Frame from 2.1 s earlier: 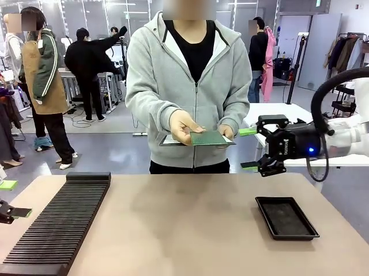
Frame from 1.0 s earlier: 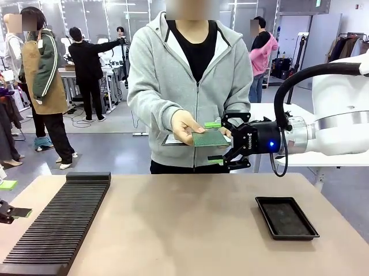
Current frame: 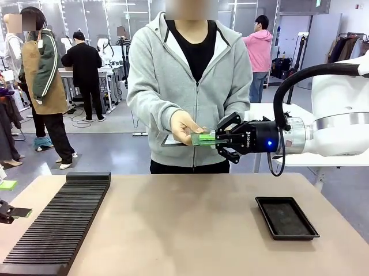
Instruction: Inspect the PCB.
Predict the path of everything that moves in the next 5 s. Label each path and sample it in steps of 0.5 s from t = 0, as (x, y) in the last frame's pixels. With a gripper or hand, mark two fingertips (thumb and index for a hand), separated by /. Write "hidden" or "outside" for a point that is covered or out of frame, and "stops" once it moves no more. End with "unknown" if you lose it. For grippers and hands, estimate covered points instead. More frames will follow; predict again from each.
green circuit board: (208, 138) (208, 138) (208, 139) (208, 139) (208, 139) (217, 137) (232, 133) (268, 131) (288, 148) (303, 170) (307, 175)
hand on the left: (203, 131)/(199, 137) (202, 128)/(198, 136) (203, 129)/(199, 136) (203, 129)/(199, 136) (203, 129)/(199, 136) (199, 123)/(201, 138) (193, 112)/(206, 141) (192, 113)/(207, 142) (193, 114)/(202, 135) (195, 114)/(195, 127) (197, 126)/(191, 130)
hand on the right: (226, 135)/(217, 143) (225, 135)/(216, 143) (225, 135)/(216, 143) (225, 135)/(216, 143) (225, 135)/(216, 143) (223, 134)/(215, 143) (220, 132)/(212, 143) (216, 132)/(211, 144) (218, 131)/(214, 143) (222, 130)/(218, 142) (220, 128)/(217, 140)
robot's right gripper: (199, 142)/(199, 137) (199, 141)/(199, 140) (199, 141)/(199, 140) (199, 141)/(199, 141) (199, 142)/(199, 141) (200, 141)/(200, 140) (217, 141)/(217, 140) (259, 134)/(259, 134) (292, 156)/(291, 155) (302, 184)/(301, 183) (302, 183)/(302, 183)

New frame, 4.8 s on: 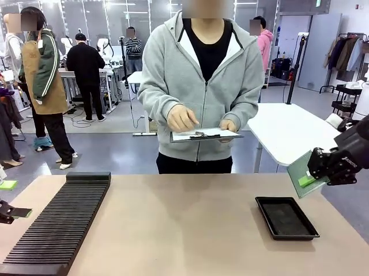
green circuit board: (308, 174) (307, 176) (289, 191) (284, 199) (280, 203) (279, 206) (280, 210) (283, 212) stops
black clipboard with paper: (204, 135) (197, 134) (181, 131) (171, 129) (171, 130) (172, 129) (178, 128) (184, 127) (186, 126) (187, 125) (178, 124)
red pen: (199, 134) (192, 133) (176, 129) (167, 120) (164, 103) (164, 103) (166, 104) (158, 104) (155, 103) (157, 103) (164, 98)
hand on the left: (198, 123)/(193, 128) (194, 129)/(188, 133) (180, 126)/(175, 129) (173, 121)/(167, 123) (167, 103)/(165, 106) (168, 103)/(165, 105) (169, 103)/(168, 107) (163, 102)/(163, 107) (160, 101)/(160, 106) (160, 99)/(162, 105) (166, 97)/(168, 101)
hand on the right: (223, 128)/(219, 141) (217, 127)/(215, 139) (202, 125)/(203, 136) (195, 122)/(193, 132) (195, 123)/(193, 134) (196, 123)/(195, 133) (200, 123)/(198, 133) (203, 123)/(200, 133) (204, 122)/(201, 132) (205, 121)/(202, 131) (202, 121)/(198, 129)
robot's right gripper: (301, 185)/(300, 184) (301, 187)/(300, 186) (286, 200)/(285, 199) (280, 207)/(279, 207) (278, 210)/(277, 210) (277, 213)/(275, 212) (284, 214)/(266, 209) (293, 208)/(269, 203) (300, 203)/(272, 199) stops

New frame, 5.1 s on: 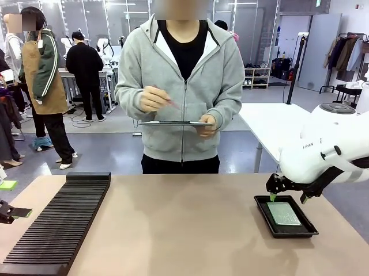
red pen: (166, 97) (165, 97) (164, 97) (150, 95) (162, 100) (172, 113) (171, 119) (167, 117) (163, 114) (160, 112) hidden
hand on the left: (168, 97)/(170, 100) (166, 95)/(167, 99) (165, 94)/(165, 97) (151, 90)/(152, 99) (169, 100)/(165, 106) (184, 117)/(175, 119) (182, 122)/(174, 124) (177, 118)/(169, 121) (172, 114)/(165, 118) (170, 111)/(163, 115) (175, 110)/(170, 114)
hand on the right: (201, 121)/(197, 129) (199, 121)/(195, 129) (198, 121)/(193, 129) (199, 122)/(196, 131) (200, 118)/(194, 126) (203, 117)/(197, 125) (195, 119)/(192, 126) (196, 117)/(191, 126) (197, 116)/(190, 125) (199, 114)/(190, 125) (204, 114)/(194, 124)

